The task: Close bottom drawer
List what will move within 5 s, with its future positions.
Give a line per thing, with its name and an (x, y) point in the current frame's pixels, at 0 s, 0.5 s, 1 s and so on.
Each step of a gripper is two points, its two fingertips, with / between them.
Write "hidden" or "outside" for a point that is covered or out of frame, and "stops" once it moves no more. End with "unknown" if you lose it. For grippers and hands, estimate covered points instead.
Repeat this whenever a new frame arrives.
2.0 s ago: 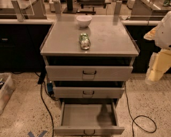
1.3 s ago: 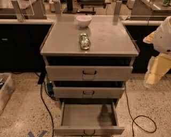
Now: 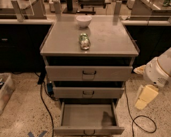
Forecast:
white robot gripper with yellow fingers: (134, 70)/(137, 108) (125, 81)/(123, 119) (116, 91)/(109, 129) (110, 102)/(101, 136) (111, 106)/(100, 136) (109, 108)/(99, 136) (105, 108)/(97, 135) (110, 109)/(104, 132) (111, 111)/(106, 133) (111, 114)/(106, 134) (109, 120)/(108, 133)

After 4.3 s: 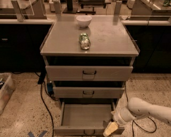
grey drawer with black handle: (89, 119) (89, 119) (89, 119) (89, 119) (89, 119) (89, 119) (89, 119) (89, 119) (89, 117) (89, 115) (89, 114)
white robot gripper with yellow fingers: (111, 112)/(105, 135) (110, 118)/(107, 133) (108, 124)/(109, 132) (108, 128)/(111, 132) (112, 131)/(114, 136) (110, 132)/(112, 136) (108, 134)/(111, 136) (107, 135)/(110, 136) (105, 133)/(107, 135) (103, 129)/(104, 132) (99, 127)/(101, 130)

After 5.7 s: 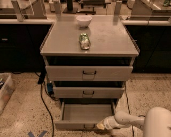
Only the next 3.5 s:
grey drawer with black handle: (89, 114) (89, 113) (88, 110) (88, 110) (88, 107) (88, 104) (88, 104) (88, 101)
white robot gripper with yellow fingers: (97, 125)/(99, 128) (96, 123)/(99, 126) (97, 120)/(99, 123) (97, 120)/(99, 123) (97, 117)/(99, 120) (98, 114)/(100, 117) (99, 113)/(101, 116) (101, 110)/(102, 113)

